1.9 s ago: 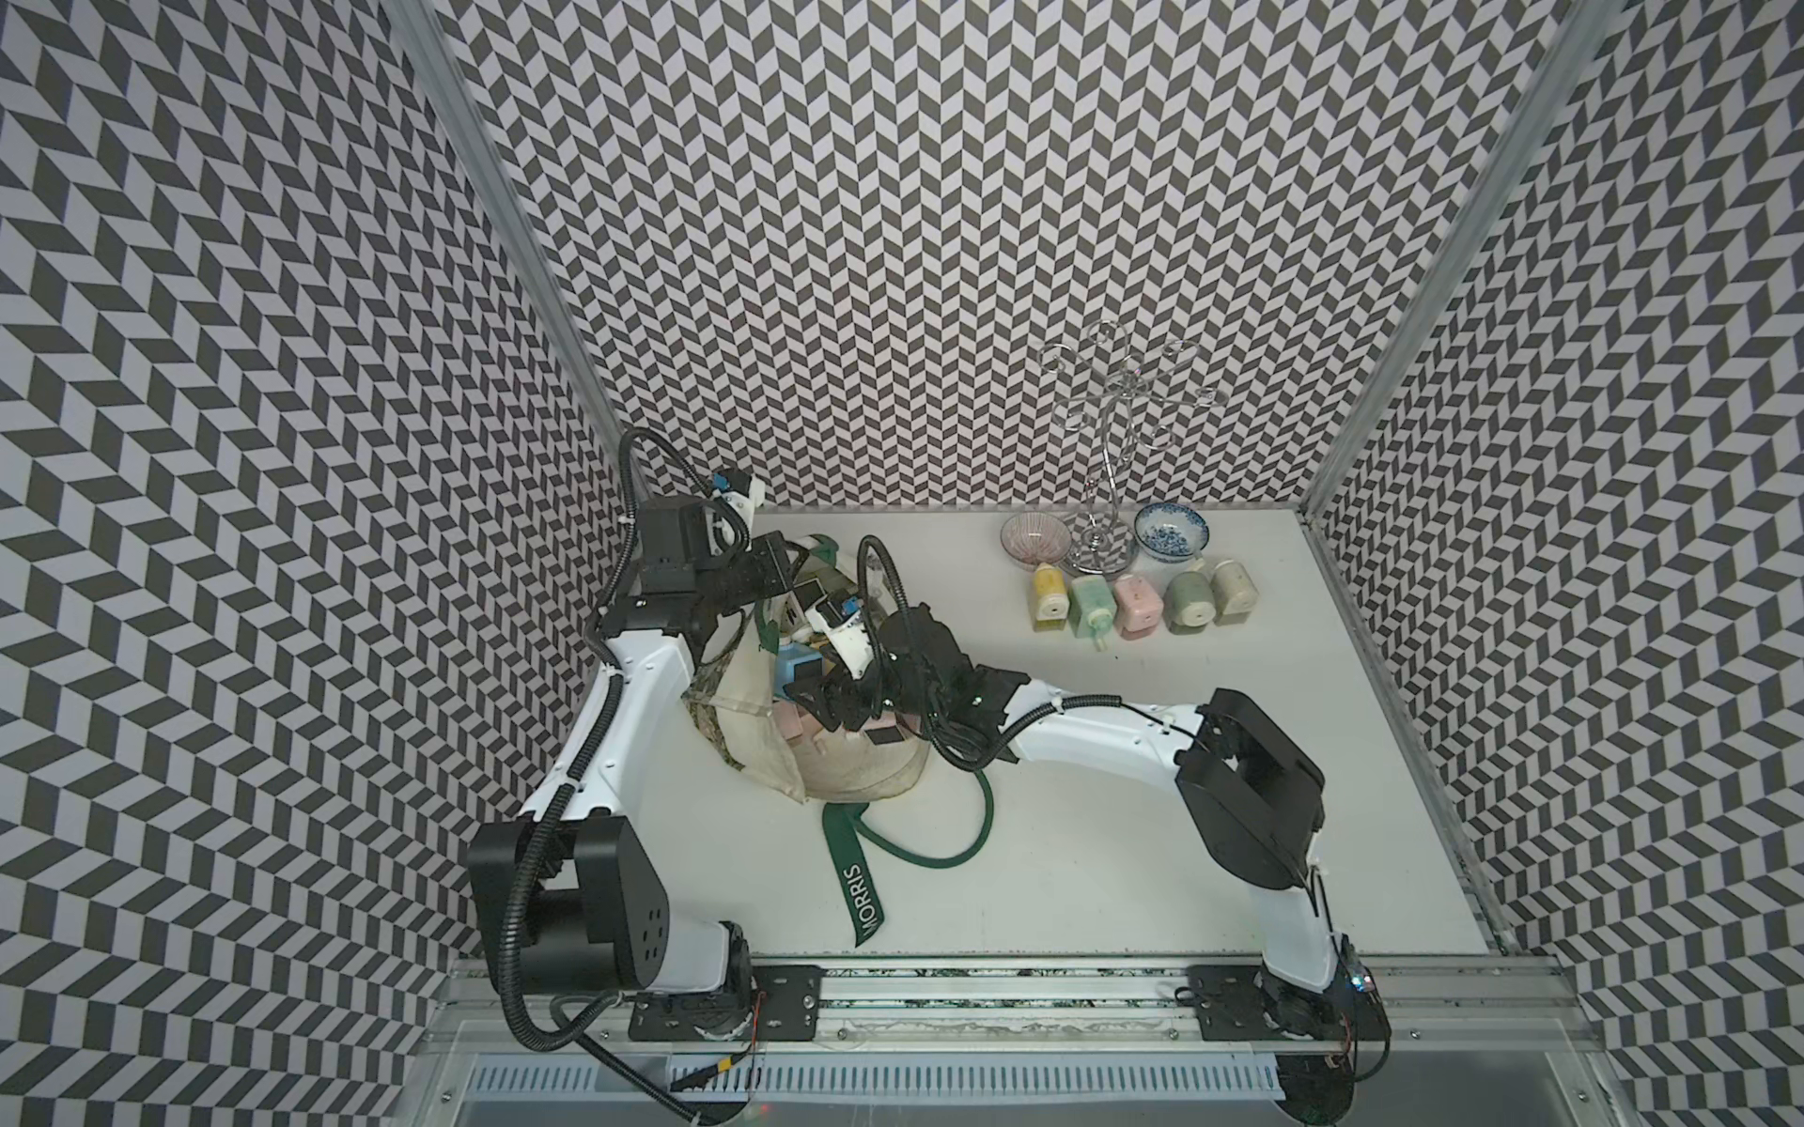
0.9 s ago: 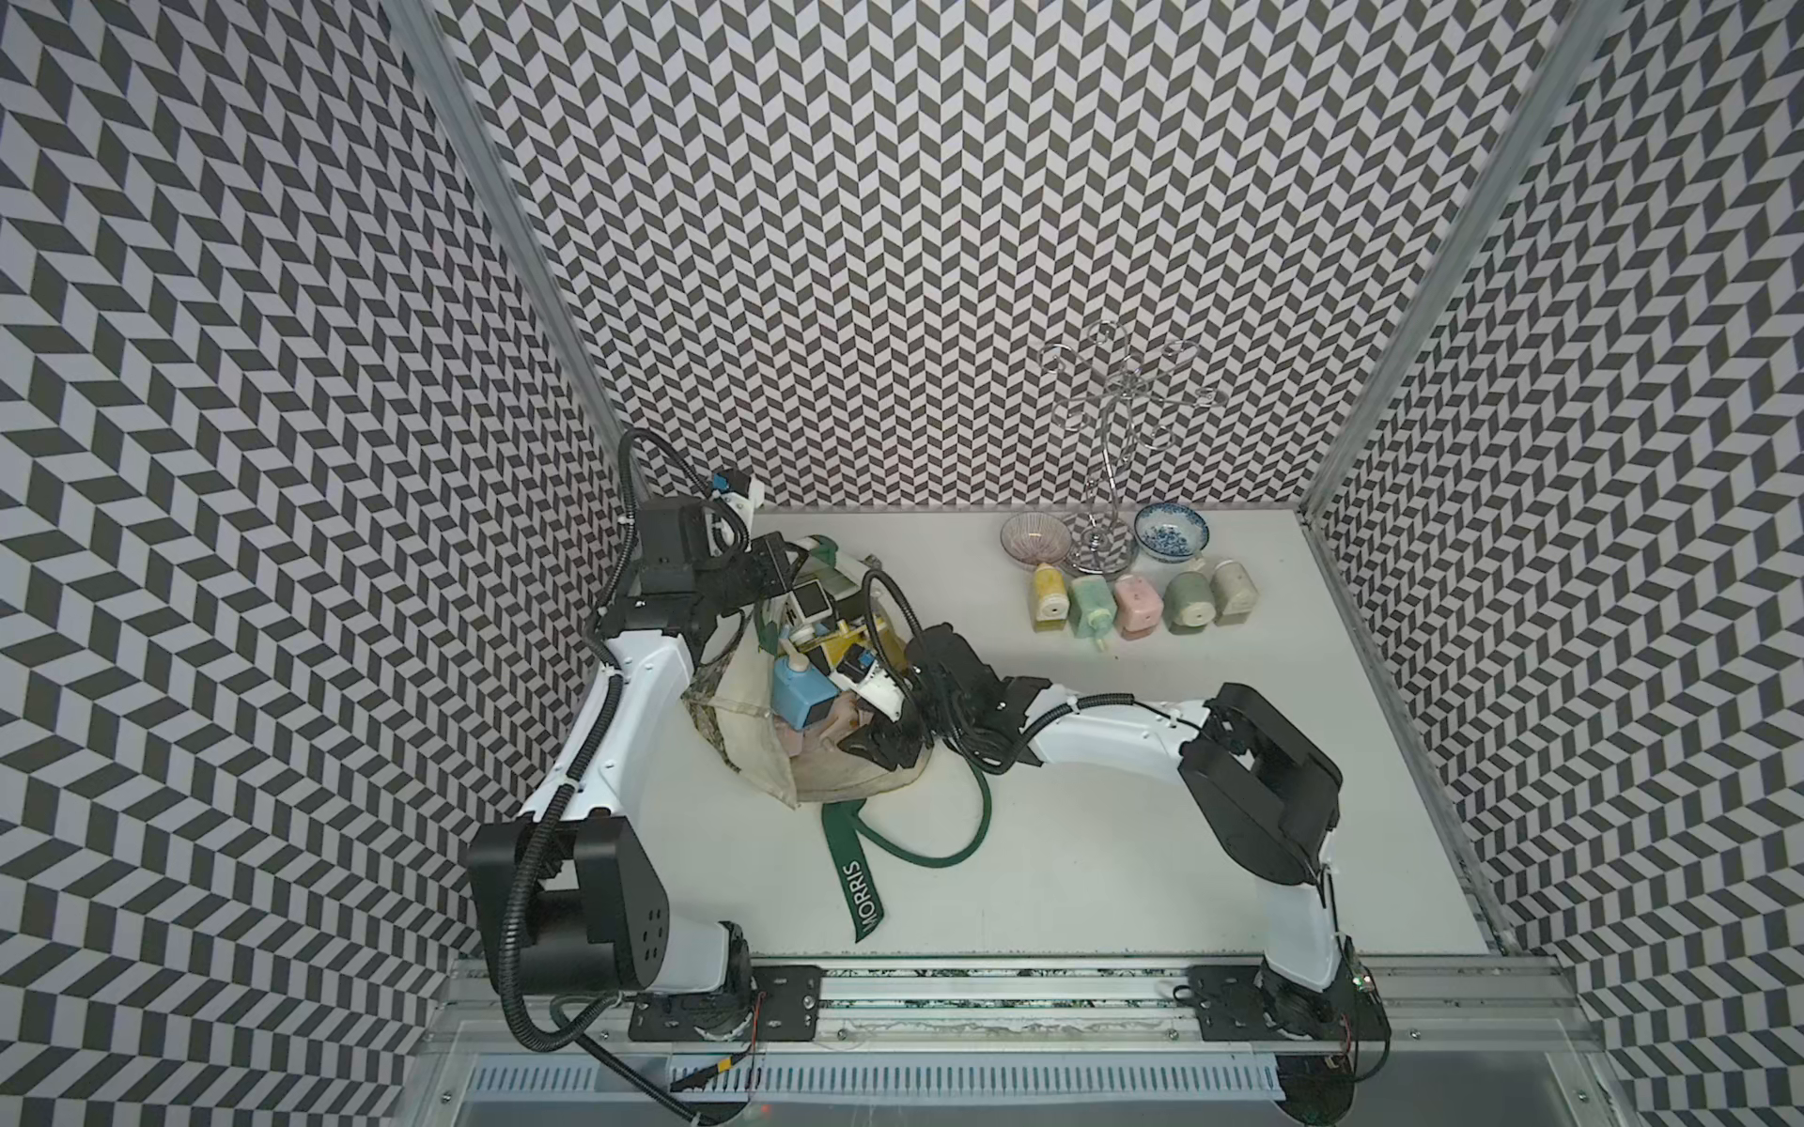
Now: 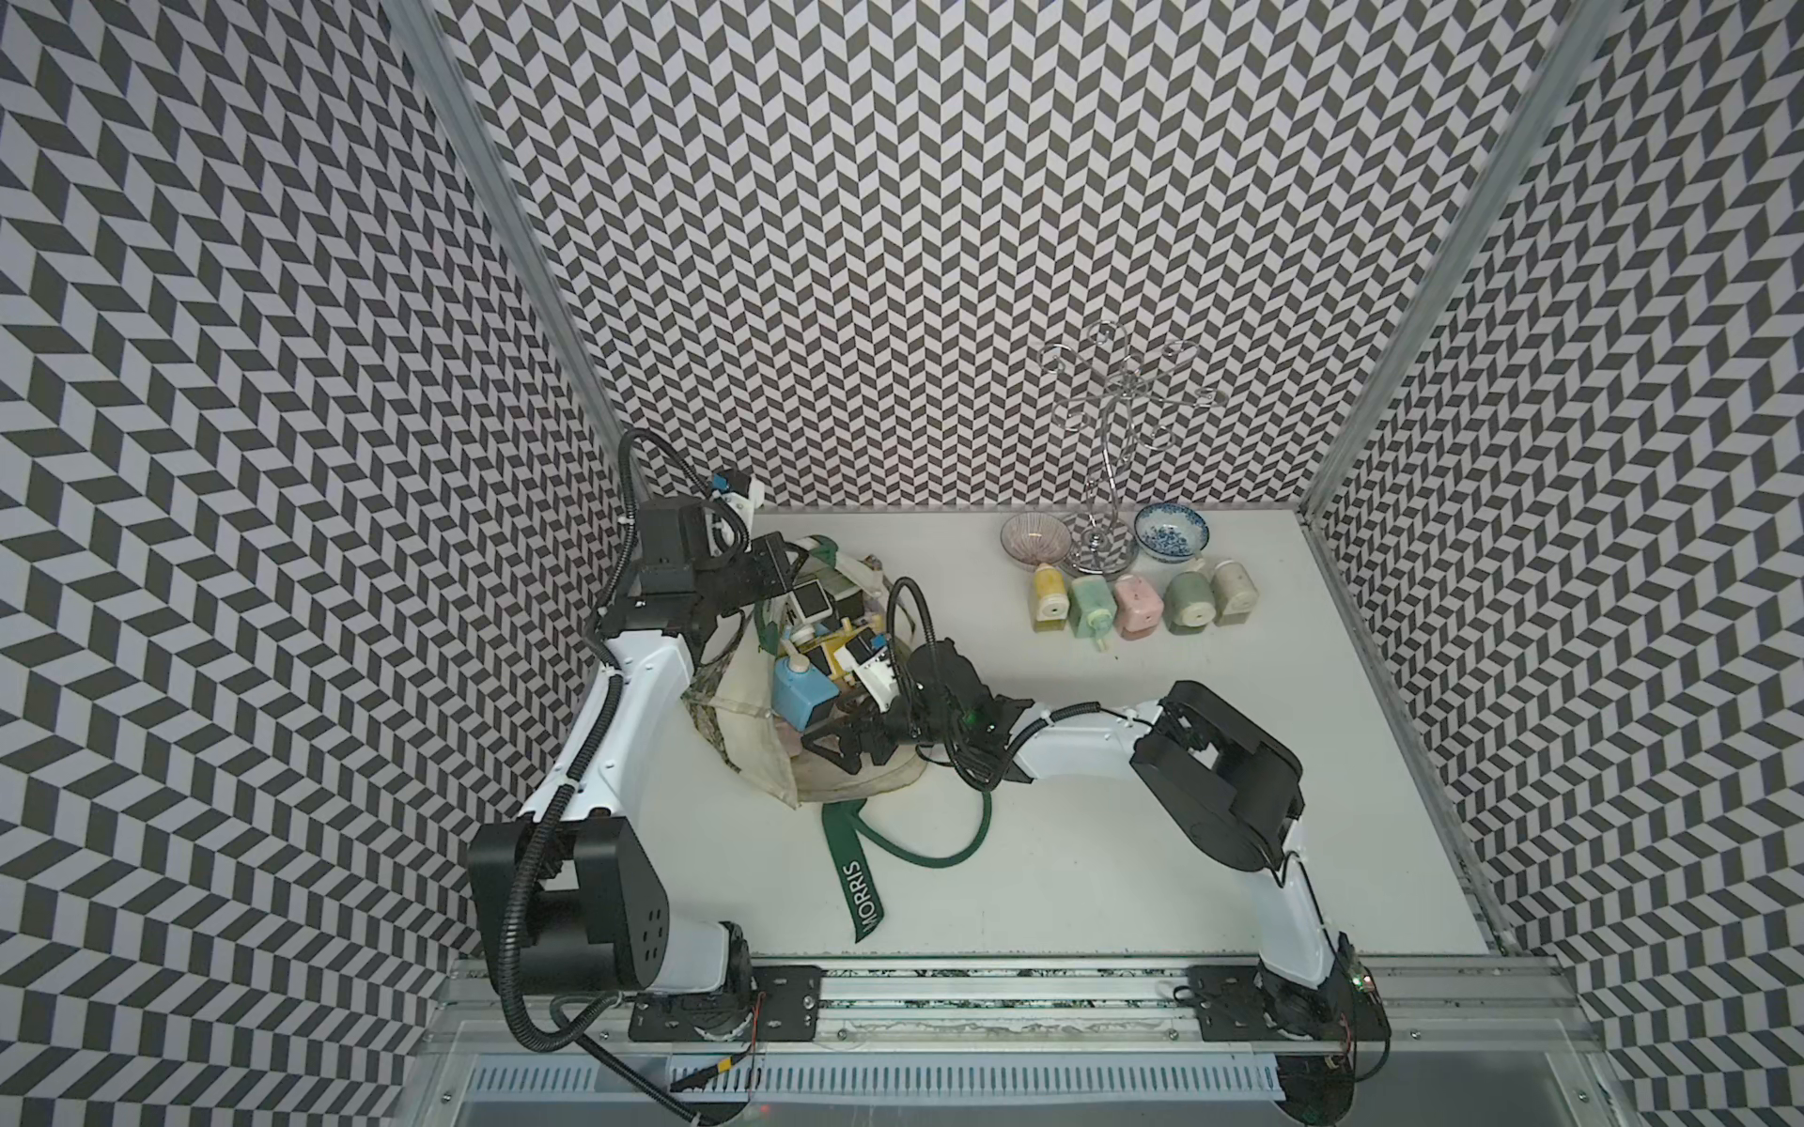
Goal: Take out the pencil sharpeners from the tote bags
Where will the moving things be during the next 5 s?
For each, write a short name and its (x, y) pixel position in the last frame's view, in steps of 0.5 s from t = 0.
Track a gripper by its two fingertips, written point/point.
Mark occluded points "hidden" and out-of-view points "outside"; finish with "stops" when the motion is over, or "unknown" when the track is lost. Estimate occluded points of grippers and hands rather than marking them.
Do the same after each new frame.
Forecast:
blue pencil sharpener: (806, 690) (803, 685) (806, 683) (829, 682) (901, 642) (964, 586) hidden (1012, 608) stops
right gripper: (800, 744)/(826, 718) (781, 728)/(805, 707) (786, 715)/(812, 694) (820, 711)/(851, 686) (891, 669)/(922, 642) (956, 619)/(985, 594) (978, 628)/(1006, 608) (995, 623)/(1029, 611) (995, 623)/(1032, 611) (996, 618)/(1033, 607) (997, 610)/(1025, 596)

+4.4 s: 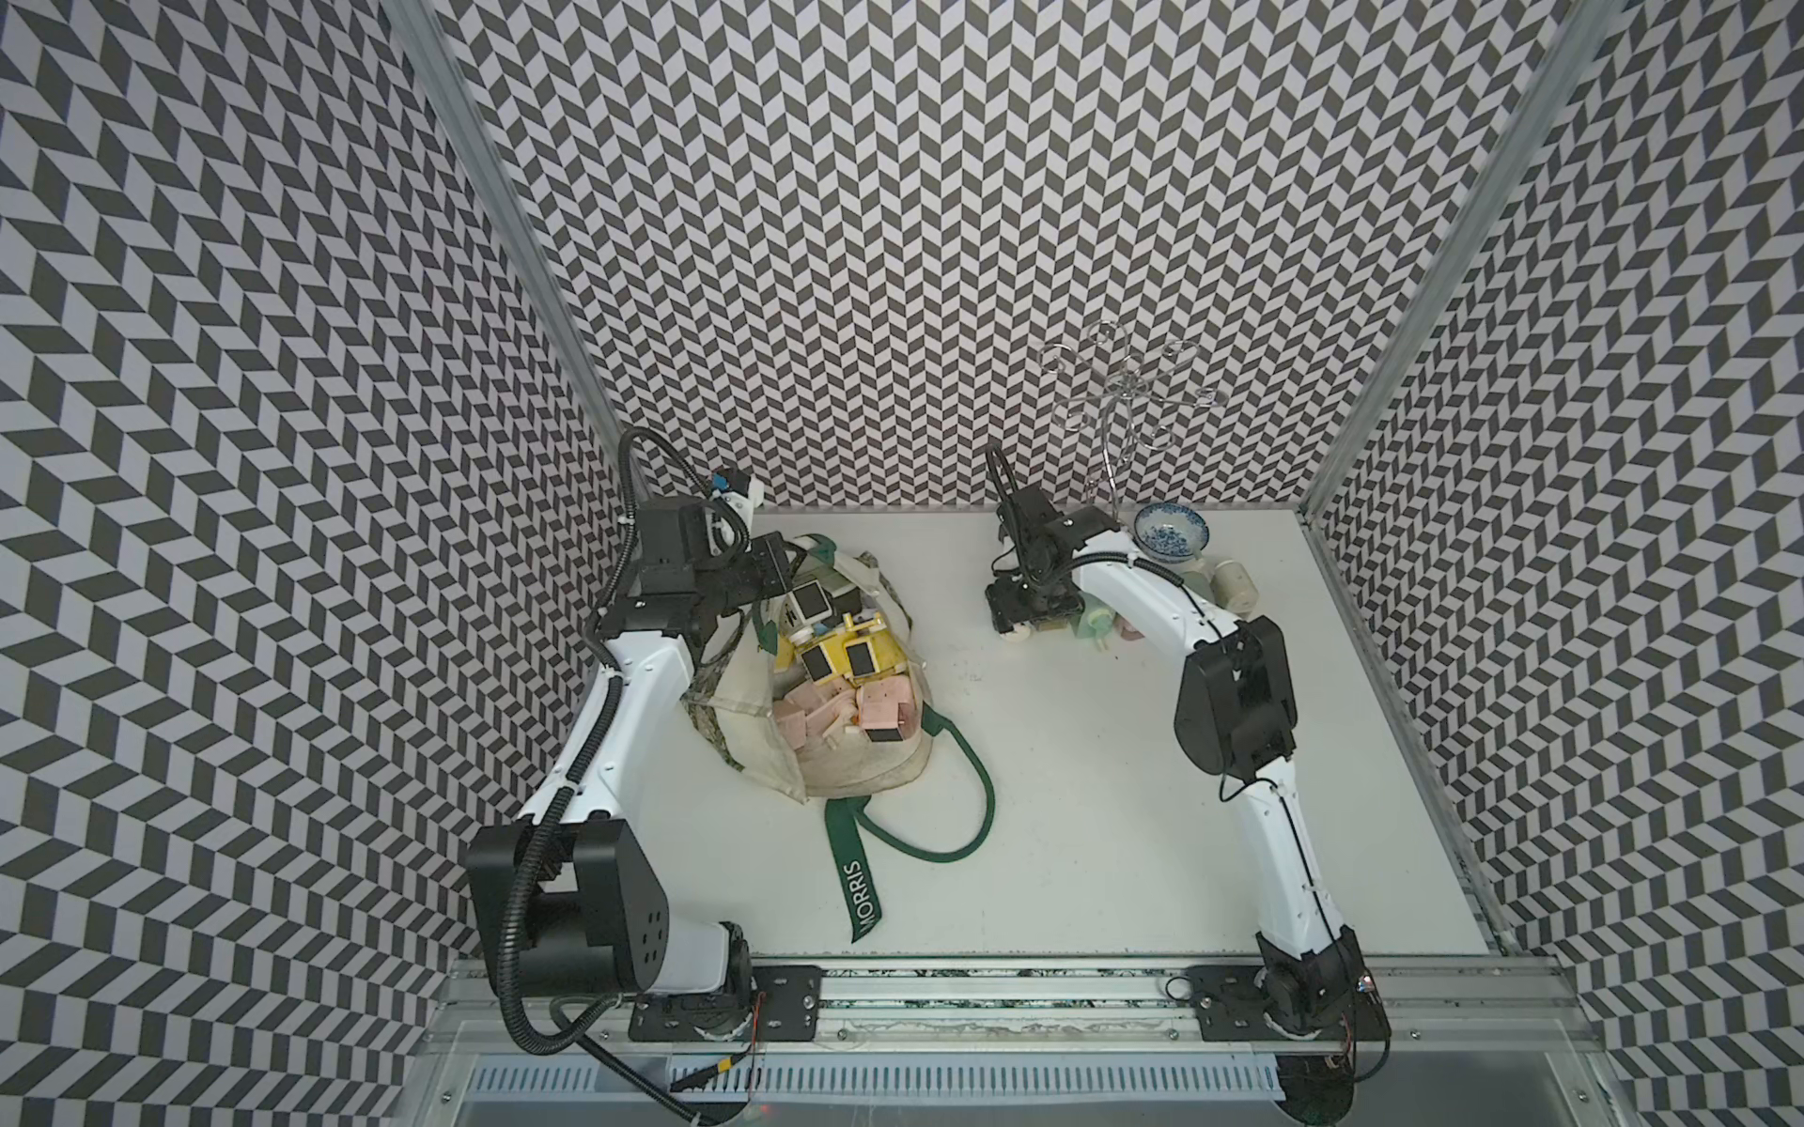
right gripper: (995, 623)/(1034, 611) (1001, 600)/(1029, 589) (984, 648)/(1009, 625) (871, 747)/(899, 724) (864, 723)/(895, 707) (854, 702)/(885, 689) (845, 696)/(876, 679) (838, 691)/(869, 670) (838, 682)/(872, 659) stops

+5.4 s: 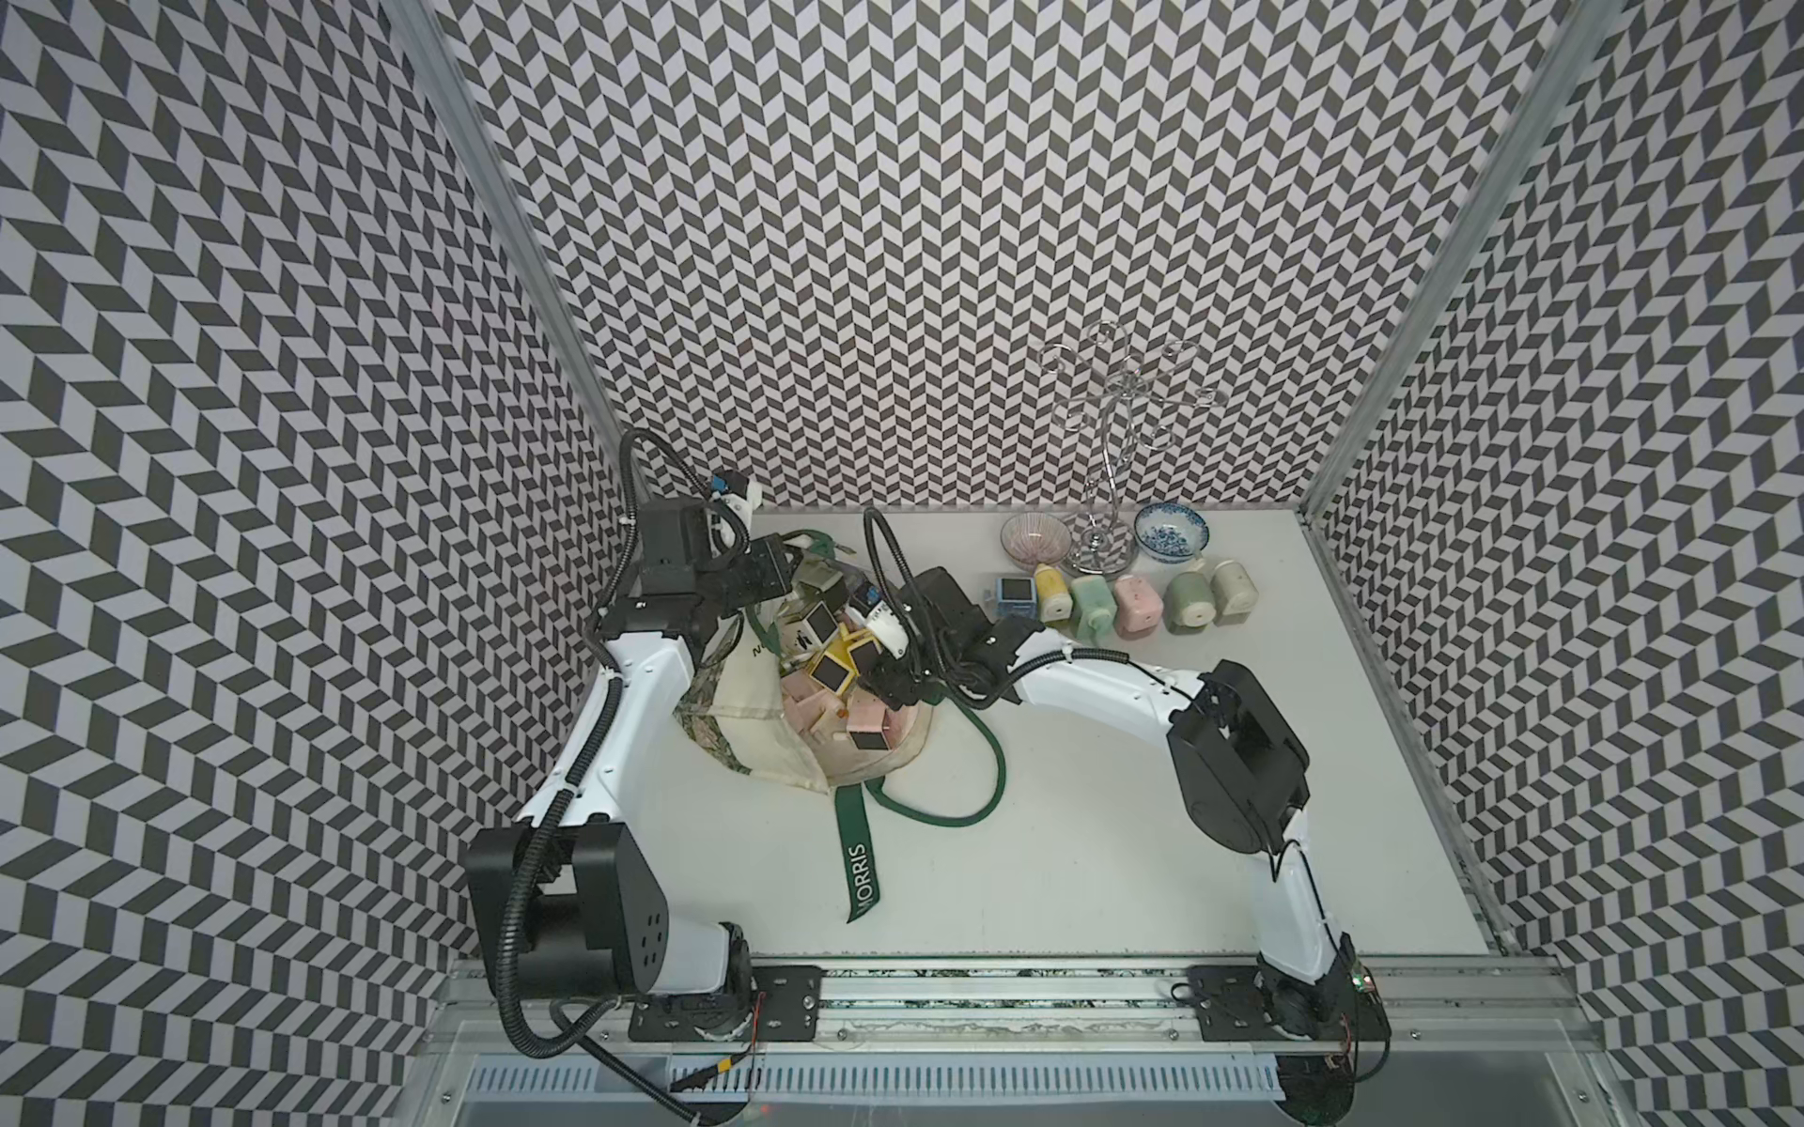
yellow and white pencil sharpener: (865, 645) (865, 649) (867, 650) (872, 651) (881, 656) (866, 670) (868, 695) (876, 693) hidden hidden hidden
right gripper: (857, 679)/(882, 654) (853, 687)/(879, 663) (862, 682)/(886, 656) (873, 673)/(895, 647) (887, 667)/(904, 640) (872, 665)/(884, 632) (869, 676)/(891, 651) (883, 662)/(906, 642) (853, 694)/(881, 676) (846, 711)/(876, 692) (853, 716)/(882, 695)

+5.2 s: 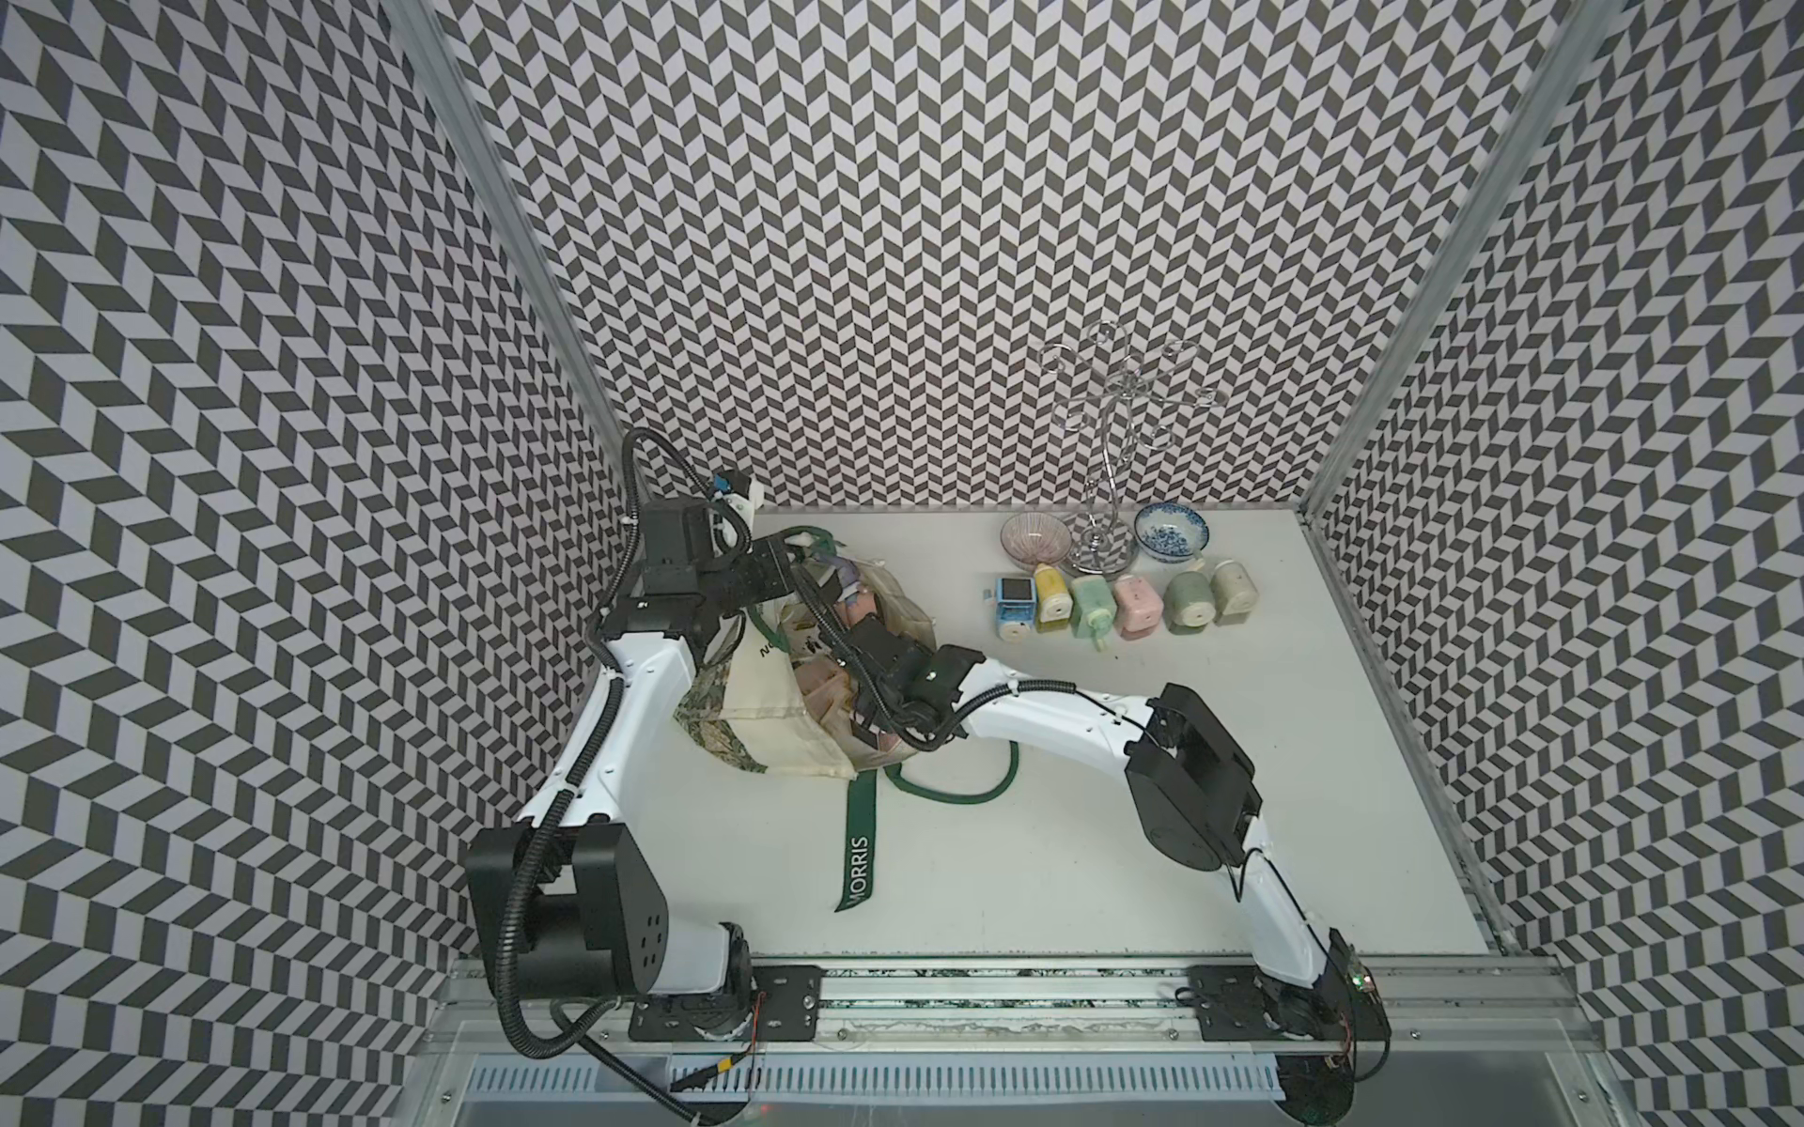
yellow and white pencil sharpener: hidden hidden hidden hidden (1034, 644) (1202, 653) (1241, 652) stops
right gripper: (857, 718)/(885, 696) (877, 682)/(905, 662) (882, 681)/(910, 661) (904, 673)/(934, 651) (1013, 654)/(1049, 639) (1180, 647)/(1220, 648) (1221, 647)/(1261, 649) stops

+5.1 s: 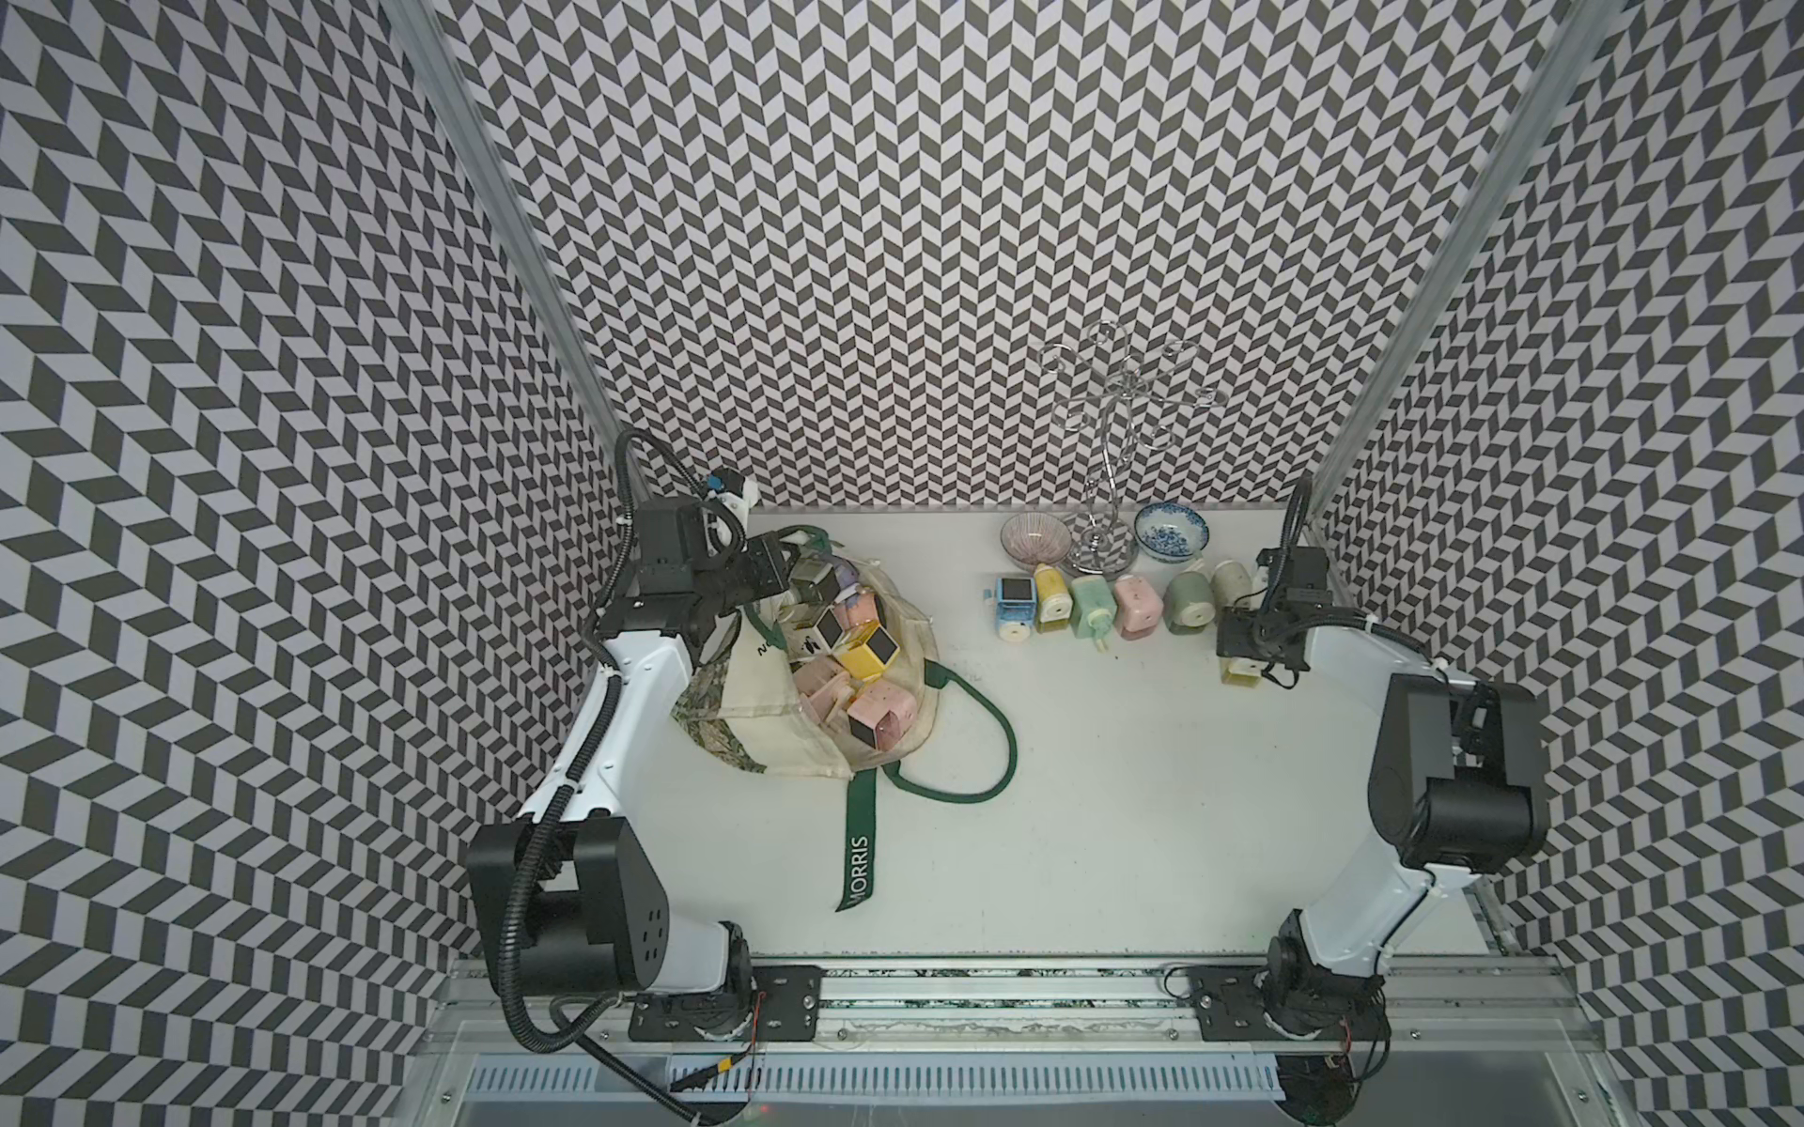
beige tote bag with green straps: (809, 662) (810, 662) (812, 662) (822, 662) (840, 662) stops
yellow and black pencil sharpener: (868, 651) (868, 651) (868, 651) (877, 658) (899, 676) (907, 683) (905, 685) (904, 685) (902, 685) (899, 685) hidden
pink and black pencil sharpener: (882, 713) (882, 713) (882, 713) (880, 720) (874, 738) (871, 740) (871, 744) (870, 745) (868, 747) (860, 747) (848, 744)
pale green and black pencil sharpener: (829, 628) (829, 628) (829, 628) (837, 630) (857, 634) stops
left gripper: (795, 558)/(795, 569) (801, 556)/(801, 568) (806, 555)/(806, 566) (826, 549)/(826, 560) (848, 533)/(848, 544) (858, 531)/(858, 543) (850, 538)/(850, 549) stops
right gripper: (1218, 645)/(1266, 645) (1080, 654)/(1115, 649) (942, 662)/(964, 654) (911, 639)/(929, 632) (927, 645)/(942, 640) (936, 653)/(954, 644) (912, 682)/(934, 668) (853, 735)/(876, 716) (851, 741)/(874, 716) (841, 749)/(861, 721) (823, 744)/(841, 716)

